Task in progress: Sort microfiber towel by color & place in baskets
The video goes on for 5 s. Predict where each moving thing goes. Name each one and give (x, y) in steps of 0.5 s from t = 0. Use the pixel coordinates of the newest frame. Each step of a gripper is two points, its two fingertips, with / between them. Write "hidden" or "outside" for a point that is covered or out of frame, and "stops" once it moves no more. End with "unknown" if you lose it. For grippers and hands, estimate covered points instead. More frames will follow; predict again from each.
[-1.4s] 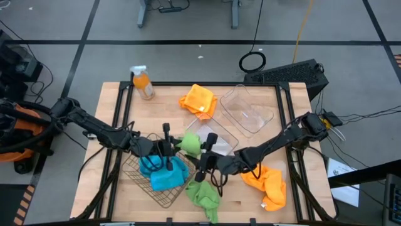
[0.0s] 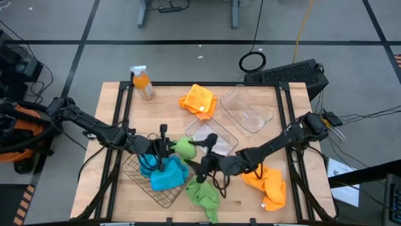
green microfiber towel: (185, 149) (184, 150) (184, 151) (184, 152) (185, 151) (196, 143) (213, 134) (226, 125) (234, 114) (239, 104) (240, 103)
robot's left gripper: (184, 147)/(183, 149) (184, 147)/(183, 149) (184, 148)/(184, 150) (184, 148)/(184, 150) (184, 147)/(184, 151) (185, 141)/(184, 154) (186, 137)/(186, 150) (190, 137)/(190, 149) stops
robot's right gripper: (184, 159)/(189, 143) (186, 158)/(188, 147) (184, 156)/(185, 149) (182, 160)/(185, 148) (184, 151)/(184, 150) (201, 141)/(201, 140) (217, 133)/(217, 132) (231, 128)/(231, 127) (243, 102)/(244, 101) stops

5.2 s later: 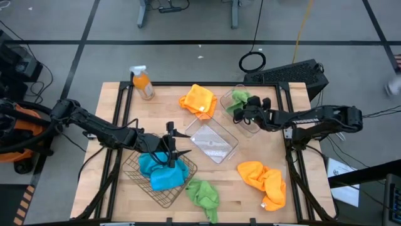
robot's right gripper: (243, 101)/(244, 100) (244, 102)/(245, 101) (240, 102)/(246, 101) (240, 102)/(248, 99) (243, 109)/(244, 108) (243, 111)/(244, 111) (237, 113)/(237, 113) (233, 137)/(233, 137) (228, 164)/(228, 164) (222, 186)/(222, 180) (220, 200)/(221, 189)

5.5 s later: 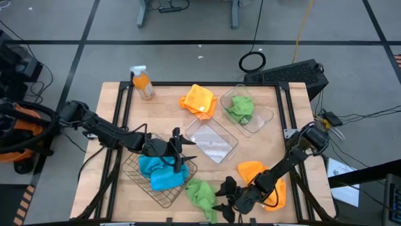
green microfiber towel: (203, 197) (200, 196) (200, 194) (202, 196) (206, 190) (210, 174) (206, 155) (205, 143) (208, 141) (209, 142) (210, 148)
robot's left gripper: (196, 144)/(197, 157) (196, 147)/(196, 160) (196, 149)/(196, 162) (196, 149)/(196, 162) (197, 153)/(196, 167) (197, 154)/(196, 168) (198, 150)/(197, 164) (199, 143)/(200, 157) (202, 141)/(201, 154) (202, 143)/(201, 156) (202, 146)/(200, 158)
robot's right gripper: (212, 208)/(214, 196) (205, 202)/(209, 192) (208, 195)/(210, 192) (211, 200)/(211, 200) (216, 195)/(217, 195) (219, 180)/(219, 180) (215, 163)/(215, 162) (214, 151)/(214, 150) (216, 147)/(216, 147) (216, 147)/(217, 146) (217, 151)/(217, 150)

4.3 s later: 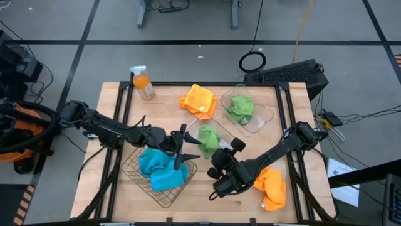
green microfiber towel: (209, 141) (209, 146) (210, 151) (212, 160) (211, 163) (210, 161) (210, 156) (211, 153) (210, 154) (210, 156) (210, 159)
robot's left gripper: (202, 144)/(201, 156) (203, 144)/(201, 156) (201, 150)/(199, 163) (199, 159)/(195, 173) (199, 160)/(196, 174) (210, 155)/(209, 176) (210, 153)/(210, 175) (213, 148)/(213, 169) (209, 151)/(211, 172) (215, 152)/(213, 173) (215, 161)/(214, 164)
robot's right gripper: (217, 147)/(217, 146) (216, 148)/(217, 148) (218, 156)/(218, 156) (219, 168)/(219, 168) (222, 173)/(223, 173) (218, 170)/(218, 169) (220, 165)/(220, 165) (219, 160)/(219, 159) (218, 160)/(218, 160) (218, 162)/(219, 161) (217, 165)/(219, 163)

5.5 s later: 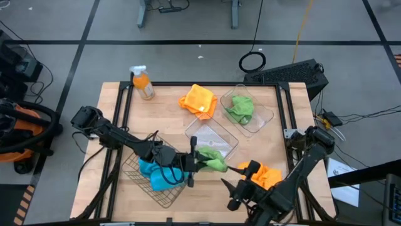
green microfiber towel: (211, 160) (212, 165) (211, 165) (211, 165) (210, 164) (210, 162) (220, 153) (235, 128) (248, 111) stops
robot's left gripper: (215, 162)/(215, 163) (215, 167)/(215, 168) (215, 167)/(215, 168) (215, 167)/(215, 168) (214, 171)/(214, 173) (214, 171)/(214, 174) (215, 162)/(213, 175) (207, 150)/(207, 166) (205, 136)/(207, 152) stops
robot's right gripper: (222, 177)/(228, 166) (225, 184)/(231, 172) (218, 175)/(225, 165) (207, 177)/(212, 168) (209, 172)/(214, 163) (212, 167)/(212, 166) (221, 157)/(222, 156) (243, 128)/(243, 128) (256, 110)/(257, 110) (255, 115)/(255, 115) (256, 117)/(257, 117)

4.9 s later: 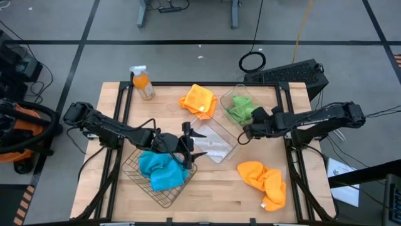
robot's left gripper: (207, 137)/(207, 152) (207, 139)/(207, 154) (207, 139)/(207, 154) (207, 139)/(207, 154) (207, 140)/(206, 155) (207, 140)/(206, 155) (207, 140)/(207, 155) (207, 140)/(206, 155) (197, 120)/(202, 133) (200, 98)/(205, 108) (194, 92)/(200, 99)
robot's right gripper: (256, 118)/(257, 117) (254, 120)/(260, 116) (254, 122)/(261, 118) (252, 125)/(259, 120) (255, 120)/(255, 120) (252, 116)/(252, 116) (251, 118)/(251, 118) (252, 116)/(252, 116) (247, 121)/(247, 121) (243, 135)/(243, 135) (242, 142)/(242, 142)

